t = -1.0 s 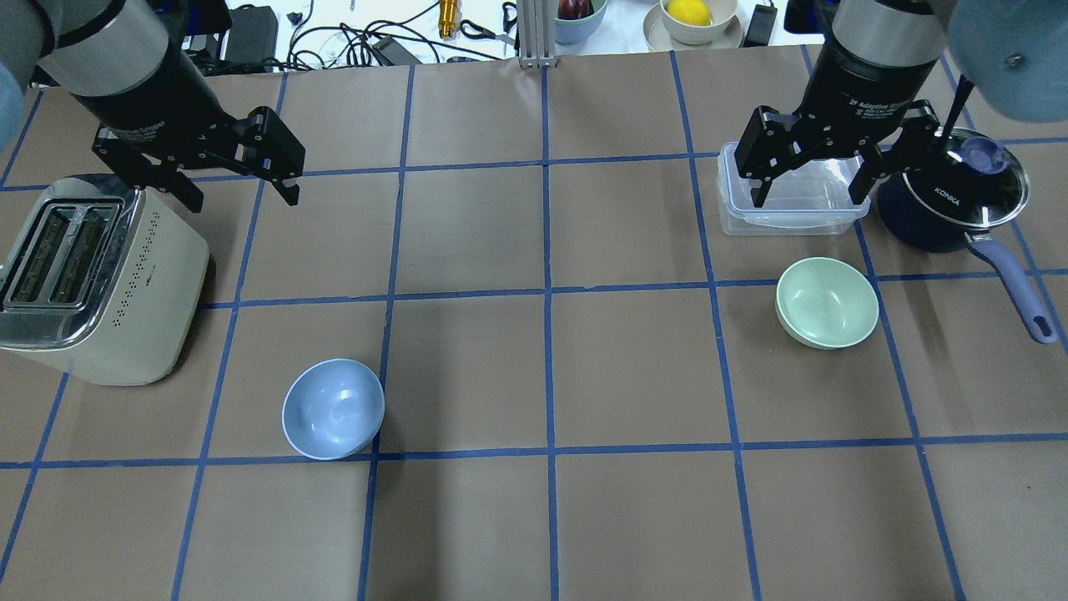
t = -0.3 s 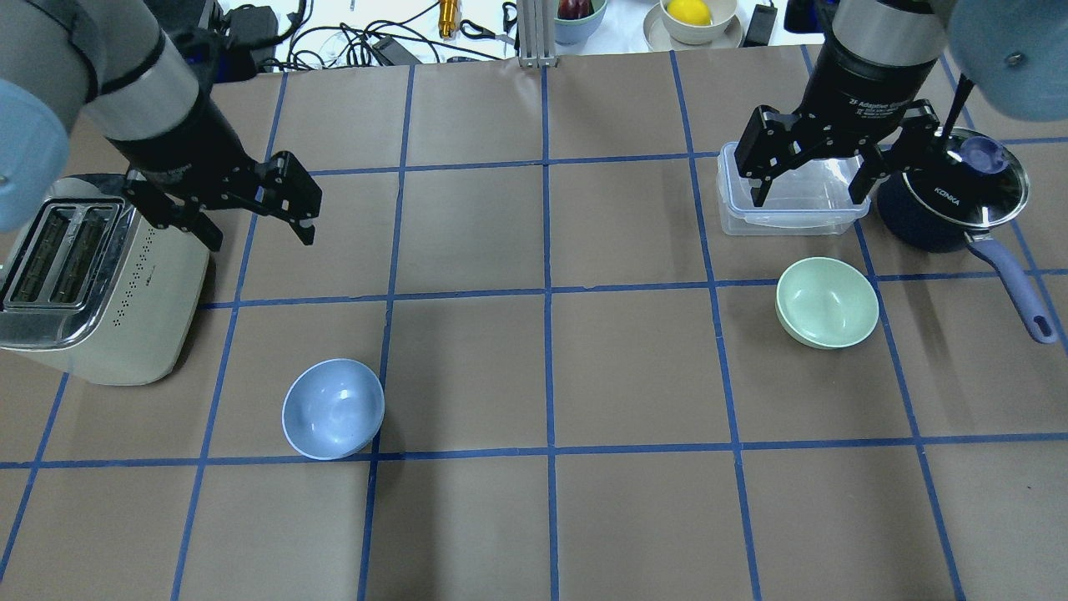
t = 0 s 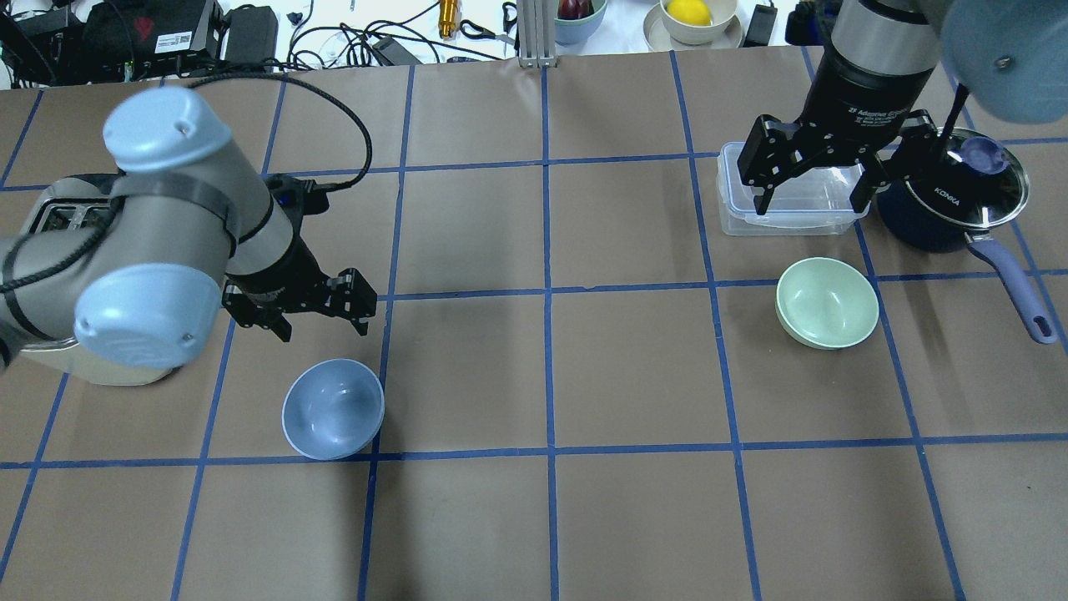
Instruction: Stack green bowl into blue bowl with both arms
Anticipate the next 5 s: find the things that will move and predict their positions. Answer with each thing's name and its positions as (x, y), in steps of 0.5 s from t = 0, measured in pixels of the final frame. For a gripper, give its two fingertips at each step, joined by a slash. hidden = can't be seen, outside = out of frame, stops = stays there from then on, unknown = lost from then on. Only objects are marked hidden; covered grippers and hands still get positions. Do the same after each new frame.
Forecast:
blue bowl: (334, 409) (334, 409) (334, 409) (336, 408) (360, 328) (448, 263) (514, 253) (529, 250) stops
green bowl: (826, 304) (826, 304) (826, 304) (826, 304) (826, 304) (817, 304) (828, 276) (830, 239) (777, 217) (639, 207) (547, 234)
robot's left gripper: (291, 332)/(362, 326) (346, 384)/(411, 381) (349, 410)/(407, 411) (384, 406)/(395, 406) (405, 335)/(409, 336) (493, 261)/(496, 261) (555, 248)/(558, 247) (554, 229)/(576, 226) (433, 172)/(499, 168) (263, 144)/(344, 146) (223, 154)/(309, 154)
robot's right gripper: (761, 208)/(850, 206) (854, 194)/(936, 196) (863, 215)/(932, 213) (833, 270)/(893, 264) (822, 298)/(877, 291) (839, 302)/(856, 300) (866, 274)/(869, 274) (877, 239)/(880, 239) (816, 216)/(819, 216) (665, 211)/(668, 211) (578, 244)/(581, 244)

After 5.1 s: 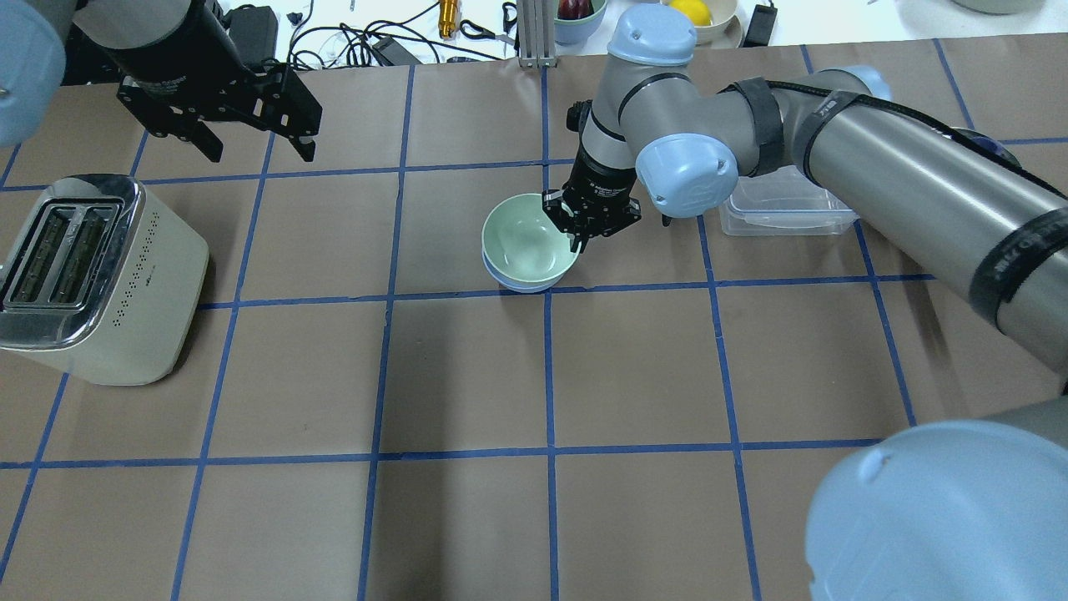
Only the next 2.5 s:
robot's right gripper: (575, 246)/(578, 247) (571, 251)/(574, 251) (560, 226)/(576, 228) (577, 198)/(636, 206) (696, 193)/(772, 199) (744, 209)/(834, 213)

